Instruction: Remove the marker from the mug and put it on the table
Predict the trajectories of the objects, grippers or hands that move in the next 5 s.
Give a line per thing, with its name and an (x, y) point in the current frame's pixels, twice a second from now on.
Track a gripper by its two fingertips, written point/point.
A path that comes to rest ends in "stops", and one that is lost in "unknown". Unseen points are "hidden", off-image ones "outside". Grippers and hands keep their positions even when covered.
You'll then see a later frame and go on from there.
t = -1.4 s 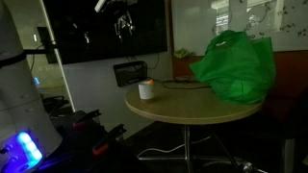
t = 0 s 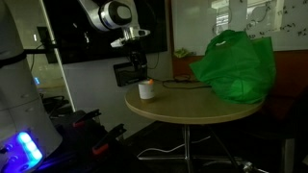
orange marker: (148, 89) (148, 89) (148, 89) (148, 89) (148, 89) (147, 89) (146, 89) (146, 80) (156, 76) (170, 87) (179, 94)
gripper: (144, 71)/(137, 69) (145, 73)/(138, 71) (144, 78)/(139, 76) (145, 82)/(142, 81) (148, 85)/(144, 84) (151, 87)/(148, 87) (149, 85)/(148, 85) (151, 74)/(149, 73) (159, 67)/(157, 67) (172, 82)/(169, 82) (181, 89)/(178, 90)

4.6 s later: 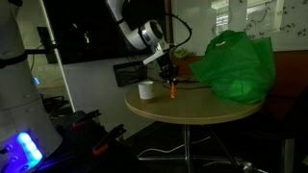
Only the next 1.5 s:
orange marker: (173, 90) (181, 94) (189, 97) (200, 97)
gripper: (175, 84)/(172, 85) (181, 89)/(179, 91) (183, 84)/(174, 87) (173, 75)/(164, 74)

